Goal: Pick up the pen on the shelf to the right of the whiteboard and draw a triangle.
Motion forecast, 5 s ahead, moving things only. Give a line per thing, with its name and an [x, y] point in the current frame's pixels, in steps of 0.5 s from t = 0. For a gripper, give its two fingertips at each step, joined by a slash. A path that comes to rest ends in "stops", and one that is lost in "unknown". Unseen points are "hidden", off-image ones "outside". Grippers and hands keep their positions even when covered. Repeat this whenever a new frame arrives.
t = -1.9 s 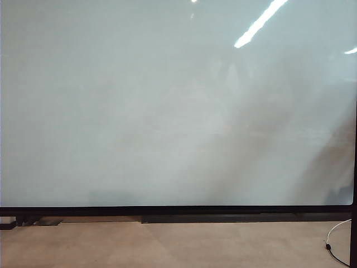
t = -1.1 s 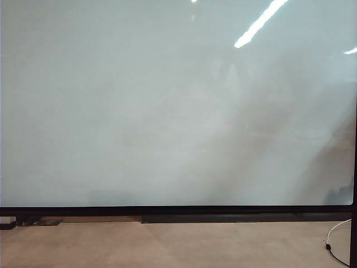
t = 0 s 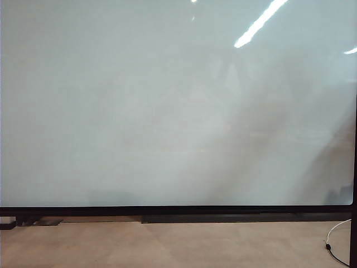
black and white marker pen: hidden hidden hidden hidden hidden [284, 26] [234, 46] [206, 55] [209, 61] [210, 63] [210, 69]
robot's right gripper: outside outside outside outside outside [303, 16]/[306, 17] [230, 44]/[233, 45] [208, 53]/[211, 54] [214, 59]/[217, 60] [215, 61]/[217, 62] [215, 67]/[218, 68]

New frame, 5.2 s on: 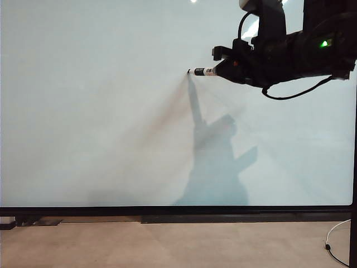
black and white marker pen: [210, 71] [203, 81] [195, 86] [192, 93] [186, 101] [177, 108] [168, 113] [164, 120] [158, 126] [156, 128] [159, 128]
robot's right gripper: [214, 70]/[217, 71] [210, 81]/[213, 81] [201, 86]/[204, 87] [199, 93]/[201, 94] [195, 102]/[198, 103] [184, 107]/[187, 108] [175, 113]/[177, 114] [171, 120]/[174, 121] [165, 125]/[168, 126] [161, 127]/[164, 128] [164, 130]/[167, 130]

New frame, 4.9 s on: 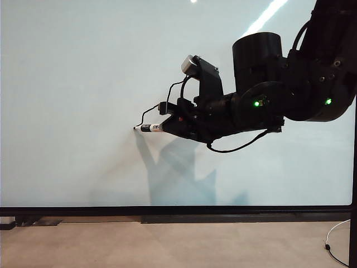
black and white marker pen: [156, 128] [167, 128] [182, 129] [191, 129] [205, 128] [219, 129] [231, 129] [252, 127] [260, 122] [241, 94] [215, 56]
robot's right gripper: [162, 128]/[165, 129] [173, 128]/[175, 128] [191, 127]/[193, 128] [198, 126]/[200, 126] [215, 125]/[218, 125] [226, 126]/[229, 127] [241, 124]/[243, 124] [258, 124]/[261, 125] [272, 127]/[275, 127] [242, 83]/[245, 84] [222, 50]/[225, 52]

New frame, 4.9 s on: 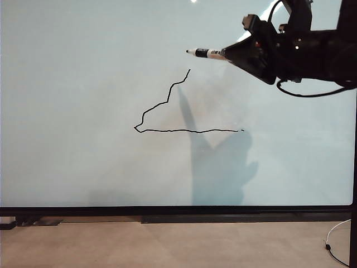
black and white marker pen: [215, 54] [214, 64] [216, 70] [217, 72] [216, 72] [218, 78] [223, 87] [230, 95] [235, 103] [238, 118] [255, 126]
robot's right gripper: [223, 53]/[225, 55] [221, 62]/[223, 64] [220, 65]/[223, 67] [222, 71]/[224, 73] [222, 69]/[224, 71] [223, 73]/[225, 74] [229, 84]/[232, 86] [237, 92]/[240, 94] [242, 100]/[245, 102] [246, 117]/[249, 118] [262, 124]/[265, 126]

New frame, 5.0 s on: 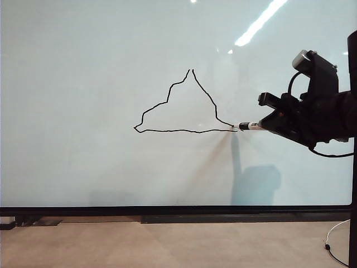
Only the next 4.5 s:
black and white marker pen: [255, 126] [258, 127] [266, 133] [282, 115] [314, 96] [343, 92] [355, 92] hidden hidden hidden
robot's right gripper: [262, 124]/[265, 126] [267, 125]/[269, 126] [273, 129]/[276, 130] [278, 121]/[281, 122] [320, 90]/[324, 90] [356, 90]/outside outside outside outside outside

